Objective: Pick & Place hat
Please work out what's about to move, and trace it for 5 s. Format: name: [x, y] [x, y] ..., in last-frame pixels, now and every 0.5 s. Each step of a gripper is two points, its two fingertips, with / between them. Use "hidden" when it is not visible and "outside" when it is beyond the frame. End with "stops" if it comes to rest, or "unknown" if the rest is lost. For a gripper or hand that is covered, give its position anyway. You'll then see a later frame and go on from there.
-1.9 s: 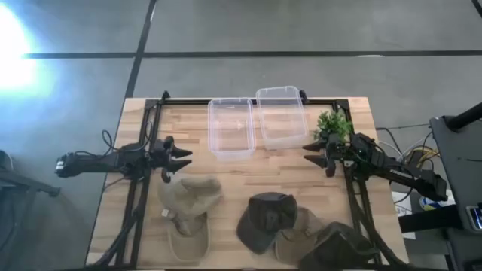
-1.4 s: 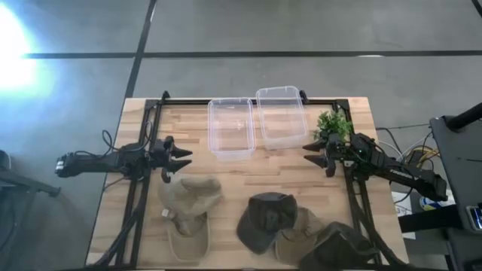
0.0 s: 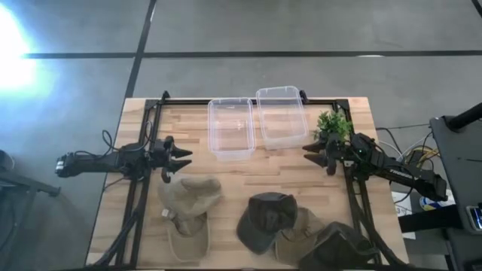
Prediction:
black cap: [339, 247] [339, 247] [339, 247] [339, 247] [339, 247] [338, 247] [337, 248] [319, 229] [290, 147] [285, 138] [280, 130]
khaki brown cap: [299, 236] [299, 236] [299, 236] [299, 236] [299, 236] [299, 236] [299, 236] [291, 228] stops
robot's right gripper: [304, 155]/[302, 149] [303, 147]/[302, 148] [304, 159]/[301, 156] [318, 198]/[317, 188] [336, 240]/[328, 228] [323, 250]/[318, 237] [315, 249]/[314, 246] [310, 235]/[310, 235] [308, 133]/[308, 133] [309, 88]/[309, 88] [285, 111]/[285, 111]

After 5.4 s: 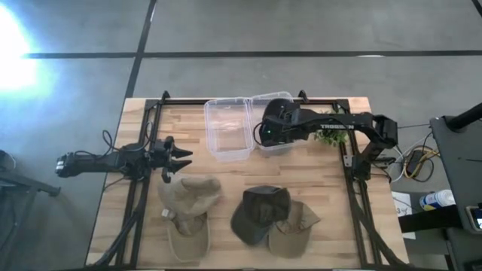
dark gray cap: [261, 215] [261, 215] [261, 215] [261, 215] [260, 214] [260, 214] [260, 214] [258, 207] [262, 173] [268, 134] [274, 104]
robot's right gripper: [288, 120]/[292, 120] [283, 126]/[287, 124] [277, 194]/[285, 188] [286, 228]/[283, 216] [278, 227]/[272, 217] [275, 235]/[268, 225] [271, 227]/[265, 217] [267, 220]/[265, 217] [259, 191]/[259, 191] [288, 112]/[288, 112] [271, 102]/[271, 102]

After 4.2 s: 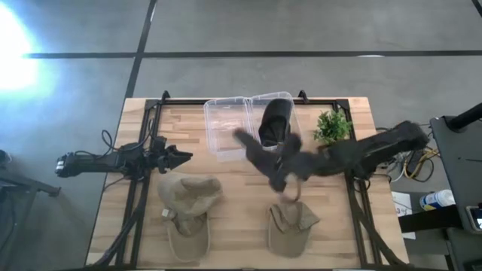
dark gray cap: [265, 153] [271, 122] [275, 109] [278, 117] [277, 117] [272, 118] stops
light tan cap: [190, 196] [190, 196] [190, 196] [190, 196] [190, 196] [190, 196] [190, 196] [190, 196] [190, 196] [191, 197] [208, 201]
robot's left gripper: [192, 156]/[191, 158] [192, 156]/[191, 158] [192, 156]/[191, 158] [192, 156]/[191, 158] [191, 152]/[190, 151] [193, 164]/[191, 164] [198, 169]/[198, 170] [198, 169]/[198, 171] [182, 184]/[183, 188] [166, 183]/[171, 186] [192, 205]/[196, 206]
robot's right gripper: [264, 157]/[264, 157] [281, 103]/[281, 103] [271, 110]/[271, 110] [270, 131]/[271, 131] [259, 121]/[265, 118] [279, 172]/[282, 164] [279, 214]/[272, 206] [274, 228]/[266, 222] [272, 225]/[264, 218] [273, 220]/[266, 213] [277, 211]/[270, 203]

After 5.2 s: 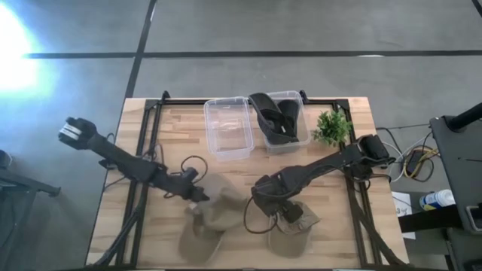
light tan cap: [222, 202] [226, 204] [226, 204] [226, 204] [224, 200] [222, 195] [218, 170] [215, 112] [226, 125] [230, 130] [230, 130]
robot's left gripper: [207, 199]/[210, 200] [197, 176]/[201, 179] [207, 171]/[209, 173] [210, 175]/[212, 178] [216, 185]/[216, 187] [216, 188]/[216, 189] [209, 159]/[209, 159] [215, 117]/[215, 117] [234, 130]/[235, 131] [233, 128]/[238, 134] [212, 129]/[217, 136]
robot's right gripper: [277, 210]/[270, 203] [277, 210]/[271, 202] [263, 212]/[257, 204] [239, 210]/[235, 201] [231, 201]/[228, 192] [237, 195]/[233, 186] [253, 177]/[252, 167] [269, 146]/[273, 136] [275, 150]/[279, 140] [277, 152]/[281, 143] [277, 157]/[281, 147]

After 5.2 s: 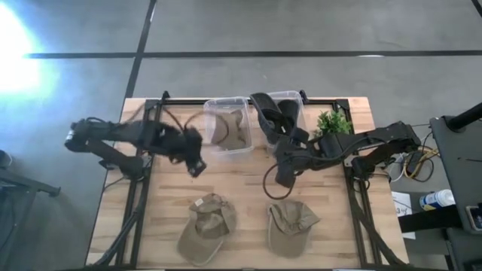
tan cap with white tag: [206, 229] [206, 229] [205, 228] [206, 227] [207, 225] [209, 223] [219, 184] [229, 132] [214, 119] [215, 118] [222, 128]
robot's left gripper: [199, 153]/[204, 160] [180, 222]/[184, 228] [183, 239]/[188, 244] [181, 240]/[187, 245] [187, 245]/[193, 249] [195, 244]/[196, 245] [188, 181]/[188, 181] [201, 132]/[201, 132] [190, 102]/[190, 103] [200, 106]/[200, 106] [218, 121]/[218, 121]
robot's right gripper: [276, 160]/[280, 150] [272, 172]/[275, 163] [273, 174]/[275, 164] [272, 174]/[274, 164] [272, 177]/[274, 167] [272, 177]/[274, 167] [272, 175]/[274, 165] [270, 176]/[273, 166] [271, 156]/[275, 148] [264, 167]/[268, 159] [262, 170]/[265, 162]

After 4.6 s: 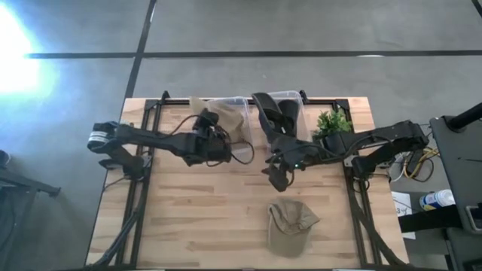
light tan cap: [230, 130] [224, 132] [225, 136] [225, 139] [225, 139] [225, 139] [225, 139] [225, 139] [225, 139] [225, 139] hidden
tan cap with white tag: [218, 120] [223, 129] [223, 131] stops
khaki brown cap: [291, 228] [291, 228] [291, 228] [291, 228] [291, 228] [291, 228] [290, 228] [284, 226] [276, 199] [267, 157] [253, 139]
robot's left gripper: [206, 110]/[205, 110] [218, 121]/[218, 121] [218, 115]/[217, 118] [211, 118]/[210, 122] [197, 120]/[200, 125] [218, 156]/[220, 163] [217, 172]/[218, 178] [215, 171]/[216, 178] [212, 175]/[214, 180] [216, 164]/[219, 168] [220, 148]/[226, 154]
robot's right gripper: [263, 170]/[266, 162] [262, 170]/[265, 162] [262, 170]/[265, 162] [268, 165]/[272, 157] [302, 204]/[306, 198] [313, 241]/[319, 238] [304, 240]/[310, 238] [293, 243]/[299, 241] [289, 214]/[289, 214] [281, 167]/[281, 167] [267, 151]/[267, 151]

